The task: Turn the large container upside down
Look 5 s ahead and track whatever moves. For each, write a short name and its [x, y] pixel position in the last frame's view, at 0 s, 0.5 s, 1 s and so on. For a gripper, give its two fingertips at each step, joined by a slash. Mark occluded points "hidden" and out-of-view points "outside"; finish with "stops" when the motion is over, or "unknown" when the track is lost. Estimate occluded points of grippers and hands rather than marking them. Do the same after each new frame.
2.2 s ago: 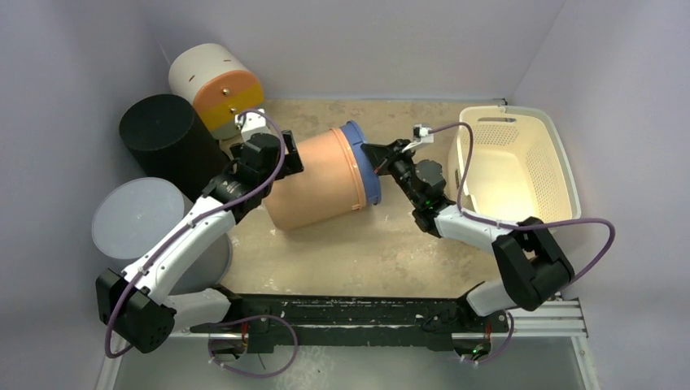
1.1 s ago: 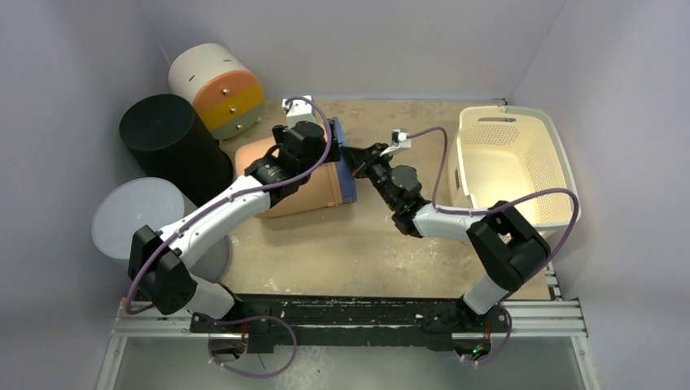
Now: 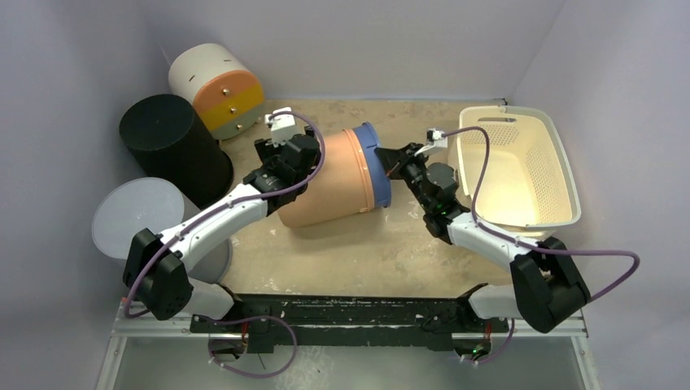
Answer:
orange bucket: [321, 178] [320, 174] [312, 164] [323, 155] [328, 150] [304, 150] [308, 148] [301, 143] [291, 138] [288, 137] [285, 142]
blue bucket: [336, 175] [336, 171] [328, 163] [339, 154] [344, 150] [319, 150] [325, 149] [337, 148] [362, 152] [380, 155] [399, 162]
robot's left gripper: [279, 161]/[311, 154] [282, 155]/[315, 150] [293, 162]/[327, 161] [285, 176]/[318, 175] [287, 176]/[320, 177] [316, 142]/[351, 143] [322, 140]/[356, 143] [308, 135]/[340, 130] [297, 132]/[329, 126] [289, 140]/[321, 137] [299, 136]/[333, 138]
robot's right gripper: [380, 148]/[381, 148] [378, 145]/[379, 145] [369, 141]/[369, 141] [385, 142]/[385, 142] [387, 142]/[388, 142] [361, 150]/[361, 150] [363, 150]/[364, 150] [368, 155]/[368, 155] [384, 161]/[385, 161] [409, 163]/[409, 162] [402, 154]/[403, 154]

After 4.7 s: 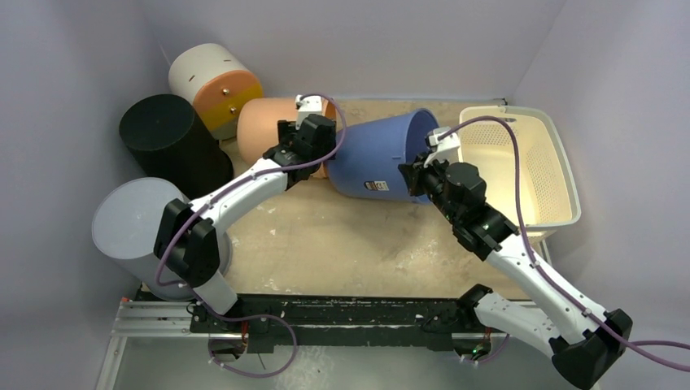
orange bucket: [287, 137] [284, 149] [279, 166] [277, 170] [274, 176] [271, 188] [268, 205] [267, 206] [267, 206] [267, 206] [272, 201]
blue bucket: [383, 155] [411, 163] [425, 150] [427, 132] [436, 112] [444, 105] stops
robot's left gripper: [292, 144]/[324, 144] [299, 132]/[334, 134] [293, 144]/[327, 146] [288, 148]/[322, 150] [285, 148]/[320, 149] [286, 140]/[322, 142] [286, 132]/[323, 135] [261, 108]/[302, 108] [211, 104]/[257, 97] [218, 113]/[264, 109] [213, 116]/[258, 111]
robot's right gripper: [401, 164]/[402, 164] [409, 136]/[410, 136] [391, 128]/[392, 128] [379, 110]/[379, 109] [403, 72]/[404, 71] [400, 80]/[432, 74] [367, 91]/[405, 80] [352, 150]/[383, 135] [293, 227]/[312, 206] [277, 242]/[292, 225] [273, 238]/[276, 235]

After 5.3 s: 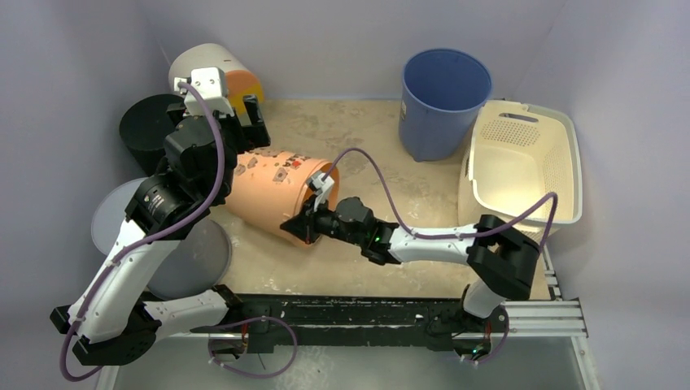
orange bucket: [278, 194] [282, 166] [286, 153] [305, 155] [344, 147] [356, 134] [346, 130] [346, 130] [340, 115] [330, 98] [326, 94]
robot's left gripper: [213, 116]/[259, 112] [212, 111]/[258, 106] [216, 110]/[262, 106] [218, 110]/[264, 107] [227, 112]/[272, 110] [230, 114]/[275, 112] [233, 115]/[277, 114] [237, 117]/[280, 117] [242, 125]/[284, 126] stops
robot's right gripper: [282, 223]/[283, 222] [304, 179]/[305, 179] [307, 183]/[307, 182] [327, 189]/[327, 189] [349, 220]/[352, 221] [354, 222]/[358, 224] [339, 182]/[348, 180] [359, 195]/[387, 196] [349, 159]/[377, 158] [316, 136]/[342, 128] [323, 149]/[350, 137]

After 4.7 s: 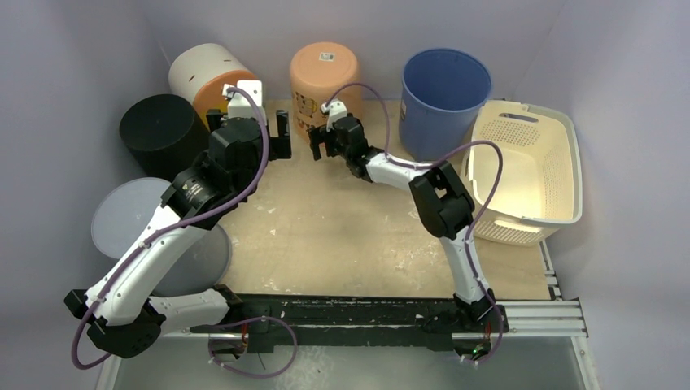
blue bucket: [444, 105] [444, 105] [444, 105] [444, 105] [434, 110] [371, 128] [301, 186] [283, 198] [283, 197] [286, 189] [308, 180]
robot's left gripper: [240, 128]/[282, 129] [238, 125]/[281, 125] [241, 126]/[283, 126] [241, 128]/[283, 128] [240, 127]/[283, 126] [231, 108]/[275, 104] stops
robot's right gripper: [311, 145]/[336, 134] [346, 111]/[378, 102] [402, 83]/[434, 77] [405, 95]/[419, 91] [408, 89]/[409, 89] [357, 118]/[358, 118] [313, 167]/[313, 167] [326, 184]/[326, 184] [314, 172]/[314, 172] [320, 174]/[320, 174] [353, 175]/[353, 176]

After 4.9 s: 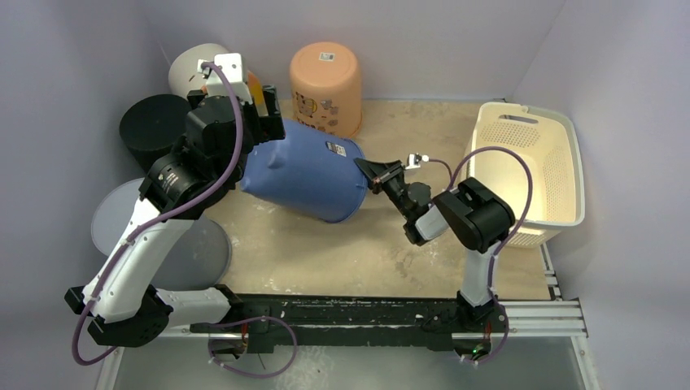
blue bucket: [305, 171] [317, 208] [323, 224] [323, 224] [323, 224] [320, 224] [266, 221] [258, 212] stops
robot's left gripper: [231, 110]/[276, 108] [235, 114]/[279, 112] [236, 115]/[280, 113] [237, 116]/[280, 115] [248, 113]/[291, 112] [254, 113]/[296, 113] [253, 114]/[295, 116] [250, 116]/[293, 117] [260, 119]/[301, 121] [261, 126]/[301, 128] [261, 130]/[301, 132]
robot's right gripper: [353, 167]/[353, 167] [354, 203]/[354, 204] [348, 198]/[351, 201] [352, 165]/[374, 171] [378, 200]/[408, 205] [370, 248]/[402, 248] [311, 214]/[342, 208] [314, 196]/[343, 190] [417, 135]/[449, 143] [464, 143]/[492, 152] [468, 155]/[473, 157]

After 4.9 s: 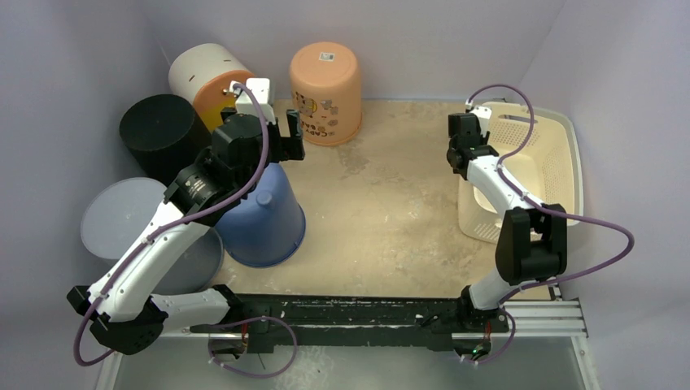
cream perforated basket: [521, 173] [512, 175] [458, 146] [397, 151] [364, 160] [366, 171] [377, 170] [386, 175] [391, 180] stops
robot's left gripper: [261, 129]/[301, 131] [256, 133]/[296, 134] [250, 133]/[291, 134] [243, 123]/[285, 123] [242, 120]/[285, 120] [240, 121]/[283, 120] [240, 119]/[283, 118] [242, 120]/[285, 120] [251, 124]/[293, 124] [255, 126]/[296, 127] [256, 128]/[296, 129]
robot's right gripper: [463, 156]/[475, 158] [466, 153]/[468, 153] [439, 125]/[441, 125] [401, 132]/[402, 132] [375, 142]/[376, 143] [392, 153]/[391, 153] [420, 155]/[419, 156] [432, 167]/[431, 168] [430, 179]/[430, 180] [435, 164]/[437, 167] [443, 156]/[457, 171]

